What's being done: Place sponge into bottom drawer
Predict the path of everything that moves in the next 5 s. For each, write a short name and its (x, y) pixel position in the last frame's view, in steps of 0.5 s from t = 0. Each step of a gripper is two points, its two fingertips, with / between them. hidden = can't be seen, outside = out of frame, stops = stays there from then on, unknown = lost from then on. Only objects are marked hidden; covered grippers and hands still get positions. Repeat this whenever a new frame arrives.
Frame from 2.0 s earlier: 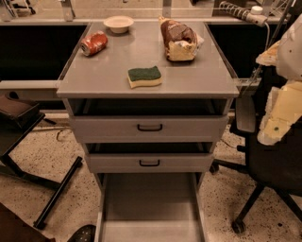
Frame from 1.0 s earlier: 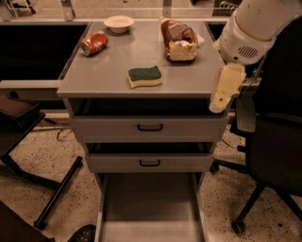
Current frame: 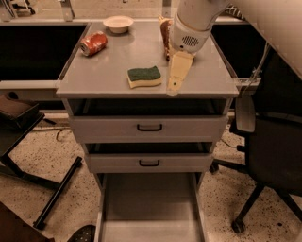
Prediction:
green and yellow sponge: (145, 77) (145, 77) (145, 77) (145, 77) (145, 77) (145, 77) (145, 77) (145, 76) (144, 74) (150, 62) (156, 53)
robot gripper: (172, 94)/(170, 48) (167, 88)/(167, 48) (159, 79)/(159, 45) (153, 81)/(154, 50) (148, 82)/(148, 55) (150, 85)/(149, 59) (151, 88)/(151, 62) (149, 86)/(149, 66) (148, 81)/(149, 67) (154, 70)/(155, 54) (162, 63)/(163, 44)

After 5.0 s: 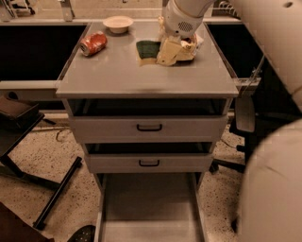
green and yellow sponge: (156, 53) (158, 77) (159, 85) (161, 103) (159, 130) (152, 155) (151, 158) (148, 184) (143, 207) (140, 205) (140, 211)
robot gripper: (162, 63)/(163, 44) (168, 87)/(164, 65) (169, 95)/(165, 71) (170, 114)/(167, 91) (167, 142)/(164, 119) (159, 166)/(157, 143) (158, 169)/(156, 146) (154, 195)/(153, 172) (148, 217)/(148, 196) (144, 215)/(145, 194) (144, 221)/(146, 201)

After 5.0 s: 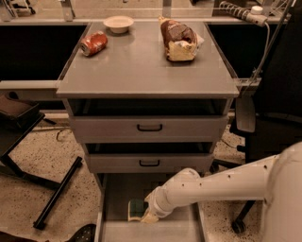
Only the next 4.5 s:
green and yellow sponge: (140, 211) (141, 216) (143, 222) (143, 227) (141, 229) (139, 230) (137, 232) (137, 232) (137, 232) (135, 234)
robot gripper: (144, 221)/(146, 201) (145, 226)/(147, 207) (145, 231)/(148, 214) (145, 236)/(149, 219) (142, 238)/(147, 221) (139, 239)/(145, 223) (136, 240)/(144, 225) stops

